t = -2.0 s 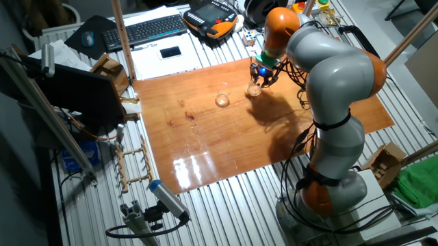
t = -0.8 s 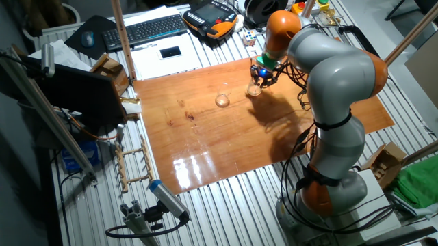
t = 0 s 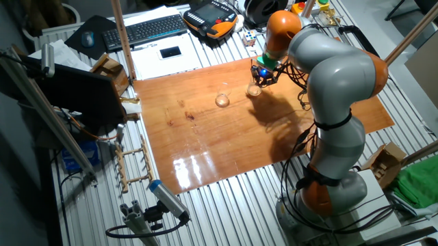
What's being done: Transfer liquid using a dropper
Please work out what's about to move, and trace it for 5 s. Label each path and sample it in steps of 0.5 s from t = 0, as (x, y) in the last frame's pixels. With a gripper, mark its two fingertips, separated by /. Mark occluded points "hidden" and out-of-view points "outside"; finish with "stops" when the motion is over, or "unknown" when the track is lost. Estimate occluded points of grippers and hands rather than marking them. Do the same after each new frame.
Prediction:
gripper: (257, 84)/(258, 85) (257, 84)/(258, 85) (257, 83)/(258, 84) (256, 80)/(258, 81) (257, 77)/(258, 78) (257, 74)/(259, 75) (256, 74)/(257, 75) stops

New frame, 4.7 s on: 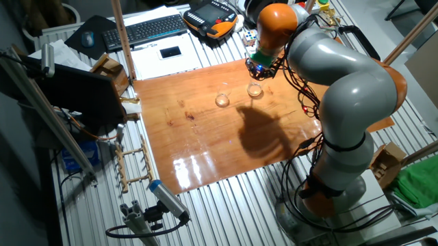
glass dropper with dark red bulb: (253, 82) (252, 83) (244, 85) (240, 90) (238, 90) (235, 90) (232, 90) (229, 91) (226, 94) (224, 96) (224, 97)
gripper: (254, 77)/(256, 78) (253, 77)/(254, 78) (244, 80)/(246, 81) (239, 85)/(240, 86) (240, 85)/(242, 86) (239, 85)/(241, 86) (232, 84)/(234, 85) (228, 86)/(229, 87) (224, 90)/(226, 91) stops

